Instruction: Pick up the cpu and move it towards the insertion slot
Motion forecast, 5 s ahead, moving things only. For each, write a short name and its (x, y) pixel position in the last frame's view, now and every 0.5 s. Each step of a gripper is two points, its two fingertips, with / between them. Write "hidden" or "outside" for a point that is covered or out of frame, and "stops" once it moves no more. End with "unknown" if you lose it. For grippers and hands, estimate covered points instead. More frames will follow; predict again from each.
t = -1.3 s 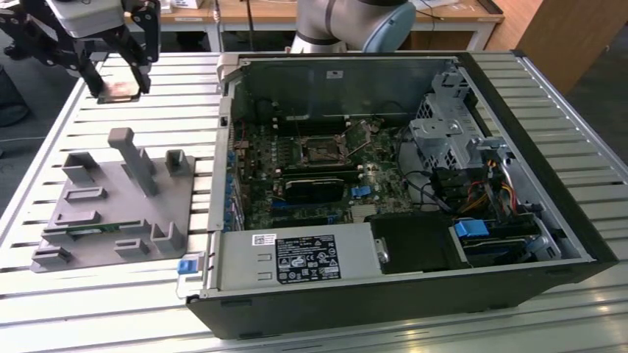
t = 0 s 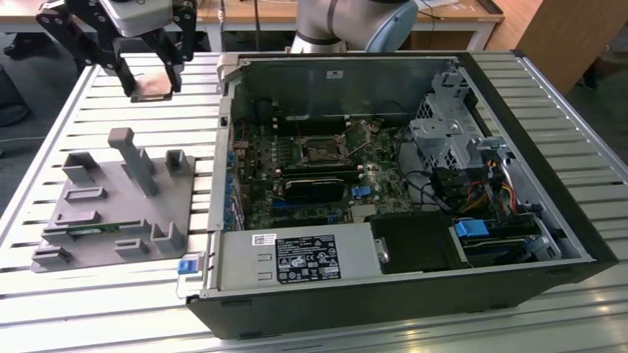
square silver CPU chip: (152, 89) (164, 89) (176, 88) (188, 87) (199, 87) (210, 86) (220, 85) (232, 83) (241, 83) (250, 82) (260, 82)
gripper: (174, 86)/(133, 88) (187, 85)/(147, 87) (199, 85)/(160, 87) (210, 84)/(171, 86) (220, 84)/(181, 86) (230, 84)/(192, 86) (240, 83)/(202, 85) (250, 83)/(213, 85) (260, 82)/(223, 84) (269, 82)/(232, 84) (278, 82)/(241, 84)

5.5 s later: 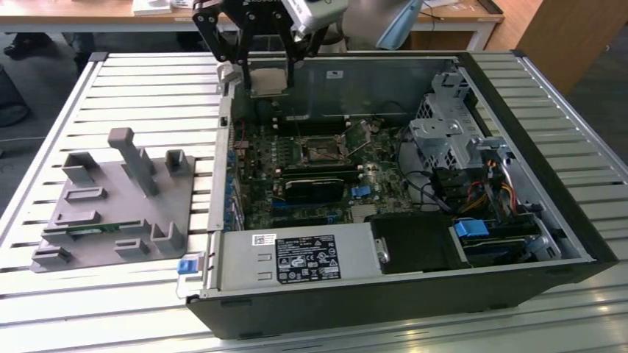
square silver CPU chip: (269, 82) (279, 82) (289, 81) (300, 80) (311, 78) (320, 76) (326, 74) (328, 70) (329, 67) (329, 61) (330, 57)
gripper: (287, 81)/(250, 83) (296, 81)/(260, 83) (306, 81)/(270, 83) (318, 80)/(283, 82) (328, 78)/(293, 80) (335, 76)/(301, 78) (341, 73)/(307, 75) (343, 71)/(309, 72) (343, 67)/(310, 69) (342, 62)/(310, 64) (342, 56)/(311, 58)

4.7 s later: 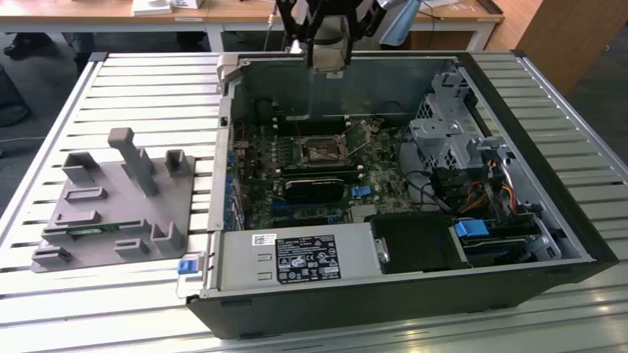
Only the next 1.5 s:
gripper: (342, 60)/(311, 62) (342, 53)/(312, 55) (344, 50)/(314, 52) (348, 50)/(318, 51)

